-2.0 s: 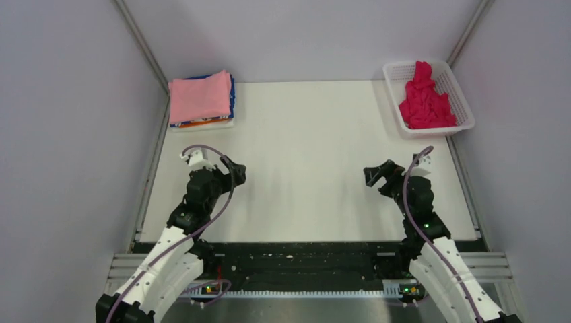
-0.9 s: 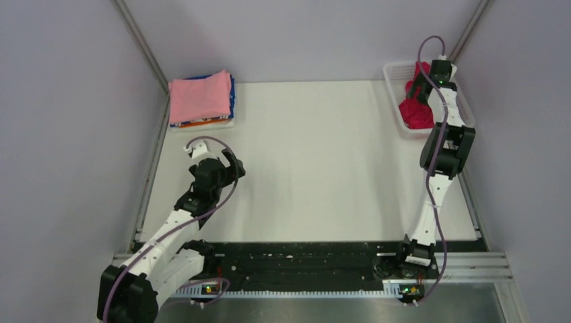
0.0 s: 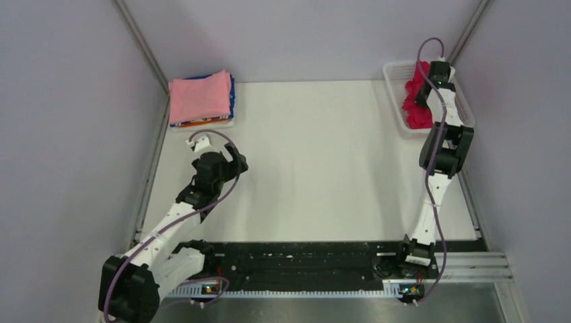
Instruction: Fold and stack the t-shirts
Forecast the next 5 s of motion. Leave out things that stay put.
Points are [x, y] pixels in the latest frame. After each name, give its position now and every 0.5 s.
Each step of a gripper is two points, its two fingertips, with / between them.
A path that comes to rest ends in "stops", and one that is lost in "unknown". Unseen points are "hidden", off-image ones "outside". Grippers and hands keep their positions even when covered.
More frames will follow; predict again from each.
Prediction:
red t-shirt: [426, 99] [427, 33] [320, 91] [305, 170] [305, 172] [306, 172] [309, 168] [308, 153] [308, 138] [309, 142] [302, 109]
robot's left gripper: [222, 168]/[243, 157] [223, 172]/[244, 162] [217, 176]/[237, 165] [222, 177]/[242, 165] [244, 170]/[263, 158] [260, 170]/[276, 160] [272, 158]/[272, 158] [247, 115]/[247, 115] [193, 99]/[193, 99] [205, 81]/[205, 81] [205, 89]/[205, 89]
robot's right gripper: [419, 104]/[420, 105] [427, 15]/[428, 15] [326, 69]/[326, 68] [343, 158]/[365, 154] [361, 160]/[384, 167] [358, 156]/[375, 165] [352, 158]/[352, 158] [369, 126]/[369, 126] [417, 111]/[417, 111] [402, 98]/[402, 98] [398, 100]/[398, 100]

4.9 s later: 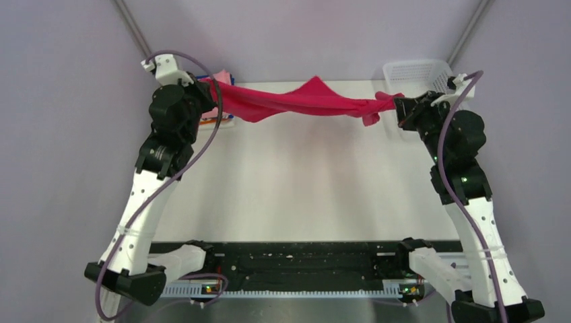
red t-shirt: [301, 101] [312, 166] [308, 170] [308, 170] [305, 166] [302, 160] [300, 164] [296, 159] [296, 159] [294, 159] [293, 150]
robot's left gripper: [207, 83]/[207, 83] [224, 126]/[224, 126] [233, 139]/[233, 139] [245, 142]/[268, 135] [284, 191]/[305, 188] [260, 154]/[279, 143] [264, 151]/[287, 146] [298, 211]/[320, 213] [307, 209]/[307, 209] [289, 198]/[289, 198] [227, 132]/[227, 132]
robot's right gripper: [397, 97]/[397, 97] [383, 140]/[383, 140] [368, 141]/[390, 148] [375, 165]/[396, 177] [355, 170]/[375, 181] [331, 181]/[351, 187] [326, 191]/[349, 192] [337, 201]/[361, 205] [333, 201]/[353, 204] [340, 202]/[340, 202] [369, 151]/[369, 151]

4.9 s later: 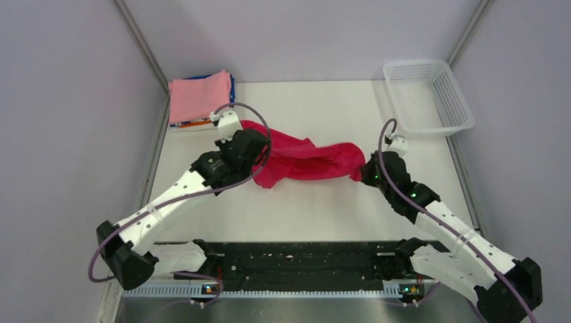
red t-shirt: [294, 157] [290, 131] [286, 150] [292, 166] [305, 175] [307, 176] [307, 176] [297, 187] stops
robot's left gripper: [240, 148]/[240, 148] [177, 81]/[177, 81] [120, 56]/[120, 56] [202, 39]/[202, 39] [244, 103]/[265, 102] [249, 104]/[272, 97] [271, 172]/[293, 166] [245, 192]/[268, 185] [255, 175]/[278, 168] [264, 179]/[286, 175] [262, 179]/[285, 175]
robot's right gripper: [363, 168]/[363, 168] [397, 98]/[397, 98] [437, 95]/[437, 95] [404, 108]/[404, 108] [366, 127]/[383, 132] [362, 129]/[385, 136] [335, 172]/[357, 177] [328, 197]/[350, 200] [336, 164]/[357, 170] [341, 157]/[356, 161] [356, 139]/[356, 139]

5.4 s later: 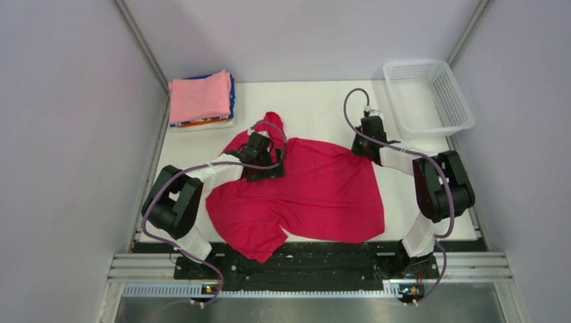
red t-shirt: [294, 189] [294, 189] [294, 189] [294, 189] [295, 188] [295, 187] [294, 185] [298, 169] [302, 156] stops
robot's left gripper: [262, 179]/[284, 175] [262, 178]/[284, 174] [261, 179]/[284, 175] [261, 178]/[284, 174] [262, 178]/[284, 174] [260, 164]/[282, 158] [251, 165]/[272, 157] [257, 130]/[276, 120] [261, 128]/[279, 119] [262, 169]/[283, 162] [255, 185]/[276, 177]
robot's right gripper: [354, 148]/[354, 148] [356, 149]/[359, 149] [349, 159]/[357, 161] [353, 152]/[353, 152] [369, 124]/[372, 126] [344, 125]/[366, 134] [336, 164]/[360, 169] [346, 139]/[367, 148] [354, 130]/[377, 138] [374, 179]/[393, 188] [379, 182]/[379, 182]

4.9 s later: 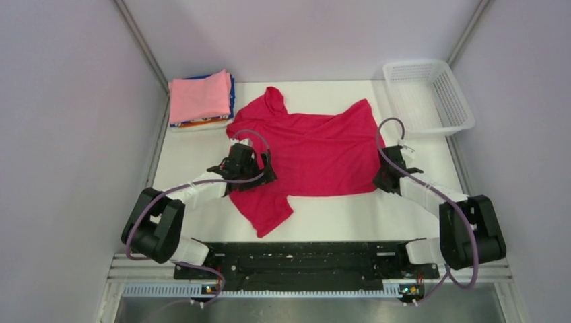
robot's left gripper: [256, 185]/[277, 178] [251, 185]/[272, 177] [249, 185]/[270, 177] [246, 168]/[266, 158] [244, 153]/[265, 144] [235, 207]/[257, 197] [240, 214]/[256, 207] [255, 204]/[255, 204] [254, 215]/[254, 215] stops
robot's right gripper: [379, 183]/[381, 184] [389, 168]/[390, 168] [385, 178]/[411, 181] [359, 165]/[383, 171] [360, 150]/[383, 159] [381, 165]/[402, 180] [379, 171]/[400, 186] [382, 173]/[402, 190] [388, 184]/[399, 194] [387, 185]/[396, 193] [389, 187]/[390, 189]

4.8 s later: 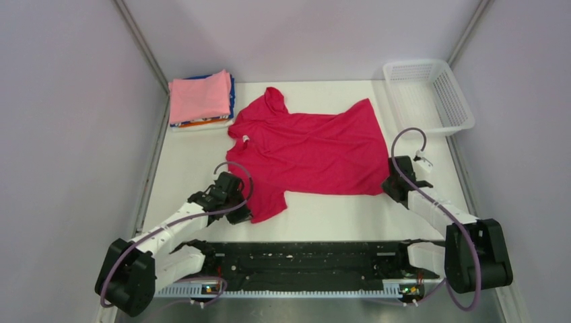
red t-shirt: [303, 153] [302, 153] [290, 135] [274, 178] [282, 212] [297, 196] [299, 193] [298, 188] stops
robot's left gripper: [252, 217]/[252, 217] [250, 206]/[250, 206] [217, 120]/[217, 120] [128, 106]/[128, 106] [149, 92]/[149, 92] [238, 95]/[238, 95] [256, 114]/[256, 114] [246, 104]/[262, 98] [253, 131]/[270, 121] [260, 131]/[276, 121] [262, 130]/[278, 120]
robot's right gripper: [388, 186]/[393, 191] [387, 188]/[387, 188] [407, 135]/[407, 135] [448, 128]/[448, 128] [444, 132]/[444, 132] [389, 133]/[389, 133] [373, 138]/[373, 138] [365, 124]/[384, 134] [356, 130]/[377, 140] [348, 138]/[369, 149] [348, 143]/[369, 152]

